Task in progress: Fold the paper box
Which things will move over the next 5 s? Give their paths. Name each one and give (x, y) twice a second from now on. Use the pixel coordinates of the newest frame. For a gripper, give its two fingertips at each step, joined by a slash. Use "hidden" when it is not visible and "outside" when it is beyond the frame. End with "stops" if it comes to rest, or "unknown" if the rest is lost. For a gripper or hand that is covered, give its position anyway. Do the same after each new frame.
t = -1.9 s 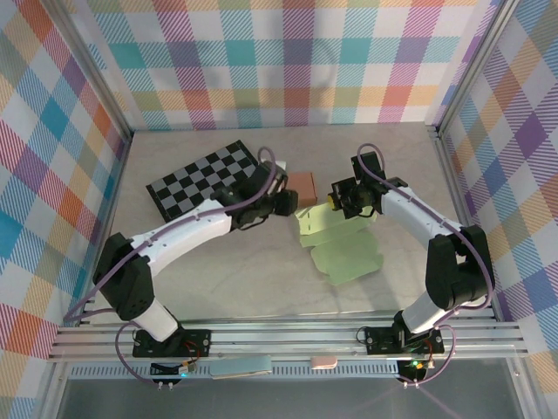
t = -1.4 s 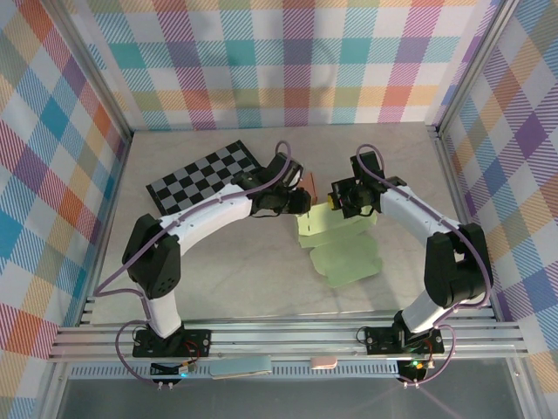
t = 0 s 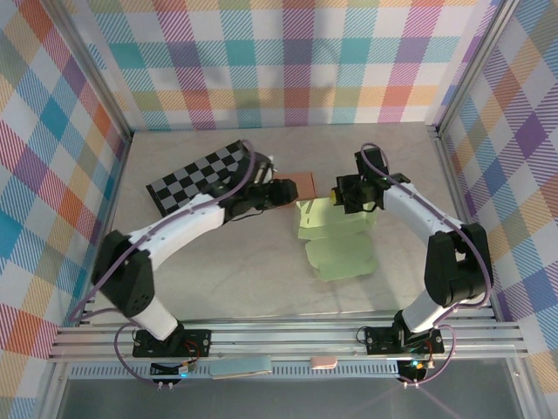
light green paper box: (336, 236) (338, 227) (333, 229) (326, 228) (321, 223) stops
robot's left gripper: (284, 196)/(295, 193) (270, 219)/(278, 216) (258, 215)/(267, 212) (250, 222)/(258, 219) (250, 225)/(259, 224) (270, 233)/(279, 232) (281, 230)/(291, 232) (290, 228)/(300, 231) (291, 225)/(300, 226) (290, 224)/(298, 225) (288, 221)/(297, 222)
robot's right gripper: (333, 197)/(333, 197) (339, 190)/(339, 190) (322, 198)/(322, 198) (313, 191)/(313, 191) (311, 199)/(311, 199) (311, 201)/(311, 201) (311, 200)/(311, 200) (311, 200)/(311, 200) stops

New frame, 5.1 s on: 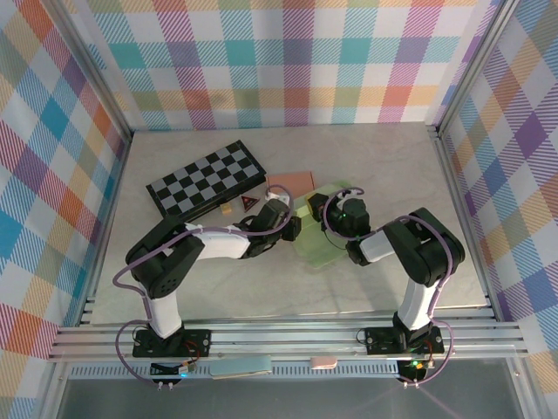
light green paper box: (324, 223) (323, 222) (321, 221) (311, 216) (302, 203) stops
robot's left gripper: (287, 220)/(297, 221) (290, 215)/(296, 216) (290, 212)/(291, 212) (280, 197)/(280, 197) (269, 192)/(270, 192) stops
robot's right gripper: (306, 198)/(306, 198) (308, 195)/(308, 195) (307, 193)/(307, 197) (340, 143)/(346, 160) (330, 153)/(340, 167) (321, 149)/(331, 162) (310, 159)/(320, 170) (307, 157)/(314, 166) (322, 169)/(332, 179) (329, 181)/(339, 188) (329, 183)/(339, 190)

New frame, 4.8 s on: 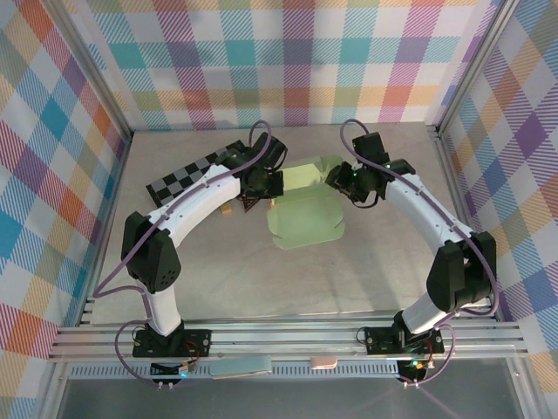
light green paper box: (305, 201) (303, 203) (305, 203) (305, 203) (304, 203) (300, 191) stops
robot's left gripper: (271, 191)/(271, 191) (270, 192)/(270, 192) (270, 193)/(271, 193) (270, 193)/(271, 193) (270, 193)/(271, 193) (267, 186)/(268, 186) (269, 180)/(270, 180) (274, 183)/(274, 183) (274, 183)/(274, 183) (273, 184)/(274, 184) (271, 188)/(272, 188)
robot's right gripper: (329, 183)/(340, 190) (329, 183)/(340, 190) (328, 185)/(338, 191) (316, 181)/(323, 185) (315, 181)/(322, 185) (343, 142)/(354, 152) (340, 151)/(346, 158) (335, 153)/(339, 159) (322, 157)/(326, 162) (314, 162)/(319, 164) (317, 167)/(317, 167)

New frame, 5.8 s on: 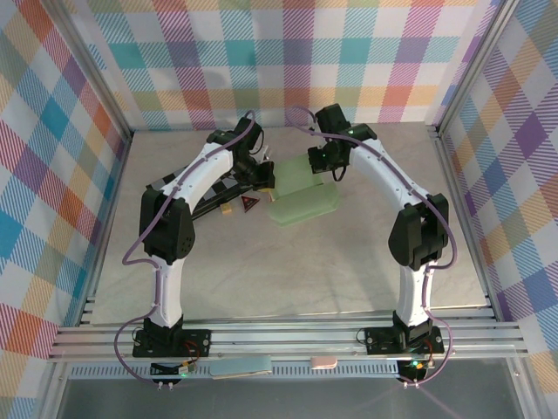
light green paper box: (302, 189) (303, 188) (305, 188) (307, 186) (310, 184) stops
robot's right gripper: (318, 164)/(320, 164) (318, 161)/(322, 160) (322, 159)/(322, 159) (322, 157)/(326, 156) (322, 157)/(329, 155) (322, 156)/(324, 156) (328, 155)/(328, 155) (324, 155)/(329, 154) (320, 153)/(327, 153) (324, 155)/(325, 155) (326, 153)/(326, 153)

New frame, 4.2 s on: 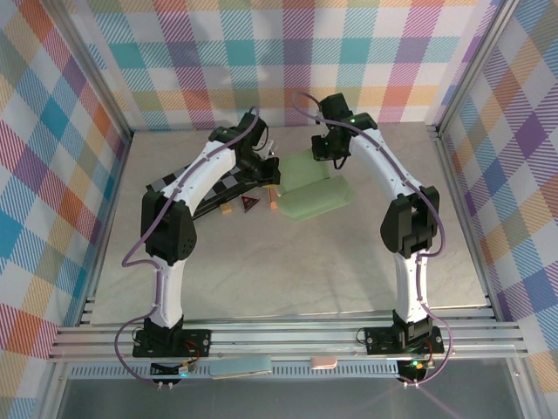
light green paper box: (311, 183) (313, 184) (313, 185) (312, 185) (313, 184) (309, 188) stops
robot's right gripper: (320, 154)/(325, 153) (325, 154)/(326, 154) (323, 156)/(328, 155) (323, 158)/(329, 157) (329, 156)/(330, 155) (320, 163)/(336, 161) (320, 172)/(333, 172) (325, 175)/(335, 175) (330, 181)/(333, 180) (329, 178)/(329, 178) (326, 174)/(334, 173)

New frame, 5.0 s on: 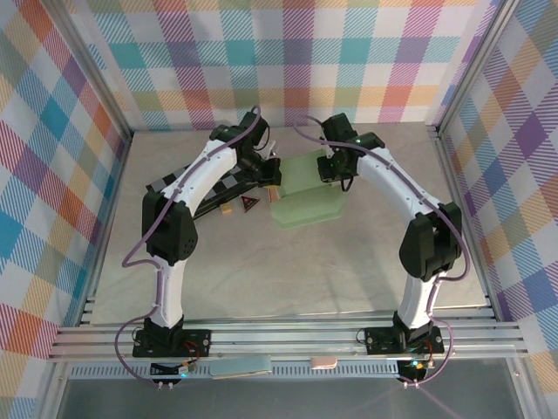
light green paper box: (307, 189) (310, 189) (308, 193) (307, 194) (303, 212) (303, 234) stops
robot's left gripper: (278, 186)/(279, 186) (279, 186)/(279, 186) (278, 187)/(278, 186) (278, 186)/(279, 186) (279, 203)/(280, 203) (277, 226)/(283, 225) (276, 221)/(288, 219) (277, 215)/(285, 214) (275, 221)/(283, 221) (279, 221)/(280, 221) (276, 224)/(285, 224)
robot's right gripper: (326, 174)/(334, 173) (330, 170)/(330, 170) (317, 175)/(331, 170) (323, 167)/(329, 166) (326, 185)/(327, 185) (329, 213)/(330, 213) (330, 216)/(330, 216) (329, 218)/(330, 218) stops

